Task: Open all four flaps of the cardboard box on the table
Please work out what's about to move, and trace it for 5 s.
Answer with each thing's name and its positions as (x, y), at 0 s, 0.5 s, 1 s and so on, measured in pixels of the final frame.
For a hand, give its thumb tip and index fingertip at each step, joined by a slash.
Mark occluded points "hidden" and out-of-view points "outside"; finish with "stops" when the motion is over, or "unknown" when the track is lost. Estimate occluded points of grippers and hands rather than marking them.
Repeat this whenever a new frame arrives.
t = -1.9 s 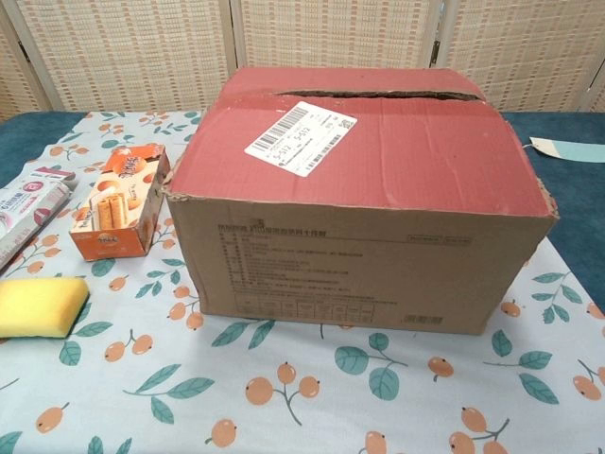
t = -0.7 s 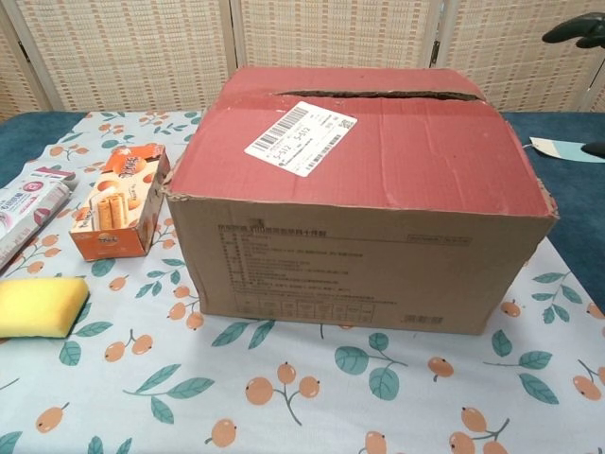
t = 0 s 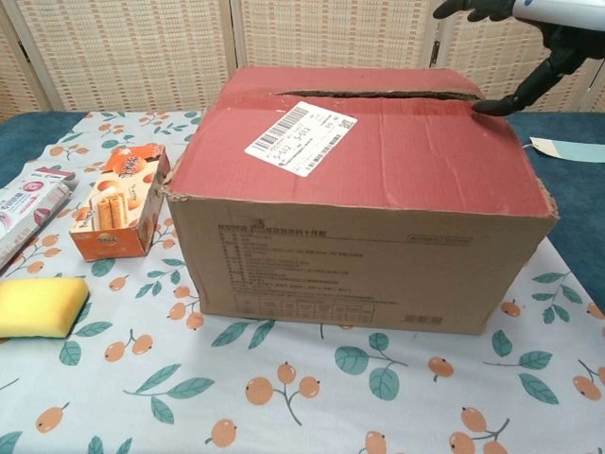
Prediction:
cardboard box with red flaps: (354, 199) (354, 199) (350, 195) (346, 191) stops
right robot hand: (474, 107)/(435, 15) (437, 103)/(395, 49) (410, 70)/(378, 14) (387, 23)/(363, 0) outside (381, 3)/(364, 0) (421, 18)/(397, 0) (457, 29)/(426, 0) (473, 33)/(435, 11) (462, 48)/(422, 32) (456, 64)/(413, 49)

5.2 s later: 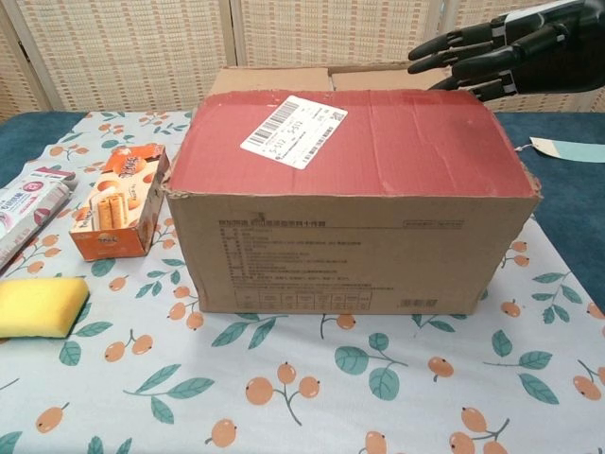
cardboard box with red flaps: (344, 189) (342, 190) (340, 193) (337, 204) (335, 218) stops
right robot hand: (453, 71)/(409, 57) (495, 29)/(427, 16) outside outside (557, 1)/(522, 21) (539, 14)/(536, 4) (481, 56)/(478, 37) (375, 79)/(395, 64) (318, 122)/(341, 107) (300, 153)/(323, 137) (312, 154)/(333, 139)

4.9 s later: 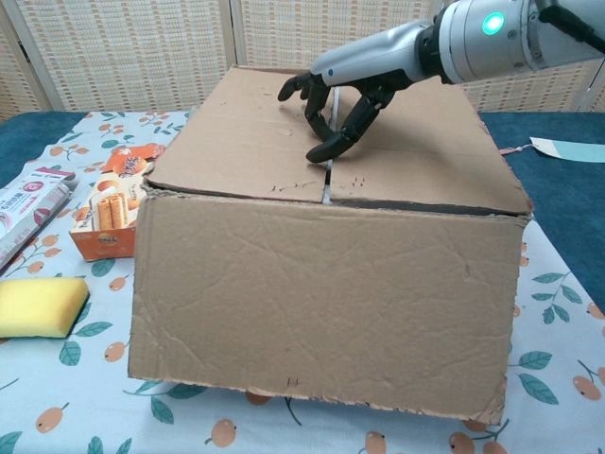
left robot hand: outside outside outside outside outside outside outside (65, 100)/(117, 66) (168, 113)/(183, 100) (223, 92)/(217, 113) (281, 67)/(271, 108)
right robot hand: (308, 157)/(332, 142) (323, 146)/(337, 132) (354, 100)/(365, 87) (413, 30)/(428, 45) outside outside outside outside outside outside outside

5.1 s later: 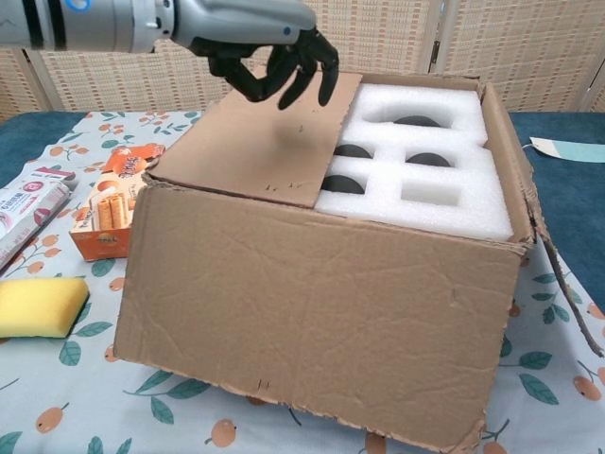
left robot hand: (292, 62)/(282, 107) (349, 79)/(356, 127) (361, 89)/(365, 133) (352, 101)/(342, 142) (344, 107)/(333, 144) (338, 104)/(329, 134) (322, 77)/(316, 101) (273, 32)/(277, 52) (194, 5)/(235, 20) outside outside

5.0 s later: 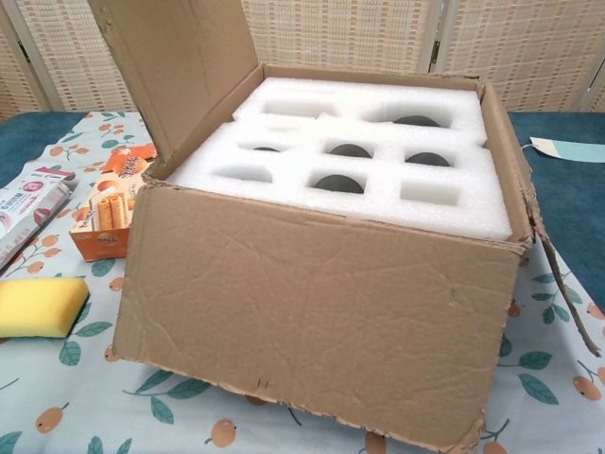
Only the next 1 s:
robot's left hand: outside outside (38, 4)

